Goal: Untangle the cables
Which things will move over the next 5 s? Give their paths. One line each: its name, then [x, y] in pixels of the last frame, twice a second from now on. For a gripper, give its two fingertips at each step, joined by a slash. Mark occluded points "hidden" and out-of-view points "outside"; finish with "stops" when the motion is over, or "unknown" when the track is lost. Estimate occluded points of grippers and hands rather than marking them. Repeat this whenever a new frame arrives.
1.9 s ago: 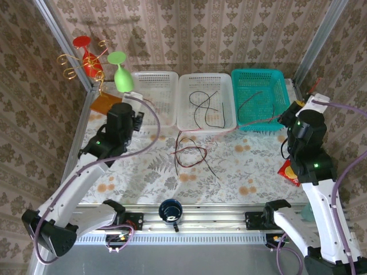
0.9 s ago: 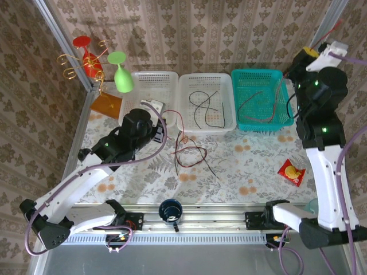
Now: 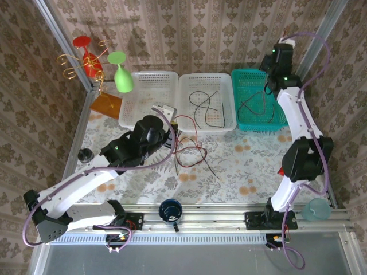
red cable: [264, 96] [257, 106] stops
red cable: [190, 125] [194, 128] [201, 120] [221, 106] [244, 96] [263, 90] [258, 108] stops
robot's left gripper: [174, 124]/[175, 124] [179, 126]/[179, 126] [182, 119]/[183, 119] [204, 100]/[204, 100] [229, 77]/[229, 77] [247, 77]/[248, 77] [241, 102]/[248, 104] [241, 94]/[254, 98] [236, 82]/[250, 87] [201, 92]/[216, 97] [185, 104]/[201, 108]
robot's right gripper: [274, 58]/[274, 58] [253, 105]/[253, 105] [253, 106]/[263, 111] [256, 101]/[270, 111] [270, 122]/[285, 137] [272, 126]/[286, 142] [273, 124]/[287, 141] [272, 124]/[286, 140] [260, 116]/[269, 129] [246, 100]/[251, 107] [248, 92]/[252, 99]

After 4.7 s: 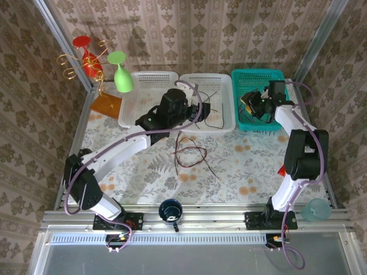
black cable: [193, 155] [193, 155] [193, 155] [193, 155] [193, 155] [193, 155] [192, 152] [196, 145] [197, 133] [192, 147] [192, 152]
white cable: [196, 156] [196, 156] [196, 156] [196, 156] [196, 156] [196, 156] [194, 154] [196, 145] [196, 134] [190, 148] [188, 156]
robot's left gripper: [192, 101]/[207, 105] [181, 107]/[197, 110] [167, 133]/[182, 136] [153, 143]/[166, 142] [158, 147]/[170, 146] [160, 149]/[173, 148] [175, 146]/[186, 155] [186, 139]/[192, 155] [185, 133]/[190, 150] [199, 131]/[202, 145] [205, 142]/[205, 142]
robot's right gripper: [242, 99]/[247, 106] [248, 94]/[252, 101] [230, 112]/[240, 117] [218, 170]/[229, 170] [215, 177]/[221, 176] [215, 176]/[217, 176] [218, 167]/[218, 167] [218, 148]/[219, 148] [219, 138]/[219, 138] [211, 149]/[211, 149] [210, 151]/[211, 149]

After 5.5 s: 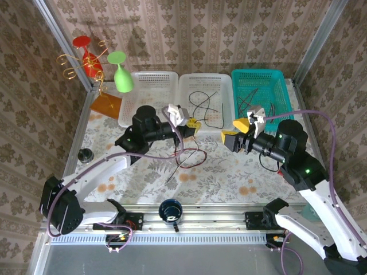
black cable: [189, 148] [193, 145] [195, 144] [195, 143] [195, 141] [196, 139] [196, 139] [198, 132] [201, 120] [217, 119] [254, 132]
white cable: [188, 152] [191, 150] [194, 148] [193, 147] [194, 144] [195, 142] [195, 142] [192, 135] [188, 124] [172, 120] [138, 126]
robot's left gripper: [200, 125]/[200, 125] [200, 116]/[200, 116] [201, 116]/[201, 116] [201, 116]/[201, 116] [199, 110]/[202, 117] [201, 108]/[205, 115] [199, 105]/[203, 110] [200, 106]/[201, 106] [184, 100]/[184, 101] [157, 102]/[158, 102] [122, 104]/[122, 104]
robot's right gripper: [222, 132]/[233, 123] [208, 113]/[216, 107] [202, 103]/[207, 100] [200, 100]/[201, 100] [203, 98]/[203, 98] [203, 99]/[203, 99] [203, 101]/[203, 100] [203, 102]/[203, 102] [213, 102]/[213, 102] [244, 105]/[244, 105] [275, 111]/[276, 111]

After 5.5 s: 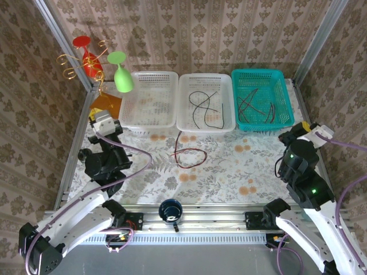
black cable: [290, 146] [283, 150] [275, 151] [270, 149] [268, 148] [267, 147] [266, 146] [266, 146] [266, 145] [266, 144] [268, 138]
white cable: [104, 132] [117, 128] [133, 111] [139, 84] [140, 64] [144, 84] [148, 103] [149, 107] stops
robot's left gripper: [94, 110]/[95, 110] [105, 106]/[106, 106] [137, 82]/[137, 82] [142, 41]/[142, 41] [139, 2]/[139, 2] [146, 34]/[146, 34] [152, 95]/[152, 95] [144, 103]/[144, 103] [135, 95]/[135, 95] [152, 112]/[152, 112] [142, 93]/[160, 101]
robot's right gripper: [304, 123]/[305, 123] [309, 127]/[310, 127] [300, 119]/[301, 119] [295, 115]/[296, 116] [295, 113]/[295, 114] [293, 112]/[293, 113] [292, 110]/[293, 111] [291, 110]/[291, 110] [290, 110]/[290, 110] [290, 107]/[291, 108] [291, 102]/[292, 102]

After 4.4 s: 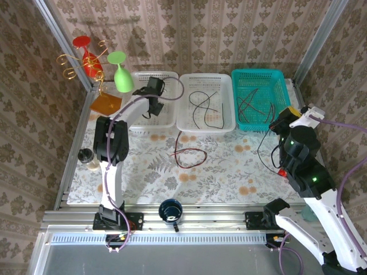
black cable: [265, 144] [267, 143] [271, 118] [235, 103] [210, 103] [204, 117] stops
robot's left gripper: [151, 107]/[151, 107] [144, 99]/[160, 107] [141, 87]/[162, 95] [159, 118]/[178, 127] [158, 125]/[178, 134] [149, 128]/[169, 136] [145, 133]/[165, 139] [143, 138]/[162, 142] [138, 148]/[156, 147] [133, 152]/[148, 147] [130, 153]/[145, 148]
robot's right gripper: [289, 108]/[290, 108] [292, 104]/[293, 104] [278, 73]/[278, 73] [245, 32]/[245, 32] [214, 70]/[214, 70] [202, 109]/[202, 109] [193, 107]/[205, 106] [198, 106]/[211, 104] [186, 155]/[194, 148] [189, 168]/[188, 156] [181, 157]/[179, 148]

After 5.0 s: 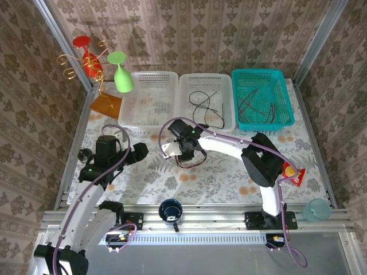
red and black twisted cables: [188, 154] [188, 154] [188, 154] [188, 154] [189, 155] [187, 153] [185, 150] [188, 147] [192, 144] stops
robot's left gripper: [130, 153]/[145, 148] [130, 154]/[144, 149] [130, 155]/[144, 150] [130, 153]/[144, 148] [128, 151]/[143, 146] [130, 144]/[144, 140] [150, 135]/[162, 133] [170, 126]/[178, 127] [188, 121]/[191, 124] [198, 121]/[199, 125] [199, 122]/[200, 124]
robot's right gripper: [181, 157]/[179, 148] [183, 154]/[180, 146] [182, 152]/[180, 145] [182, 153]/[182, 151] [183, 152]/[183, 152] [182, 142]/[182, 142] [186, 135]/[186, 134] [195, 128]/[196, 128] [199, 126]/[199, 125] [201, 127]/[201, 127] [200, 129]/[200, 129]

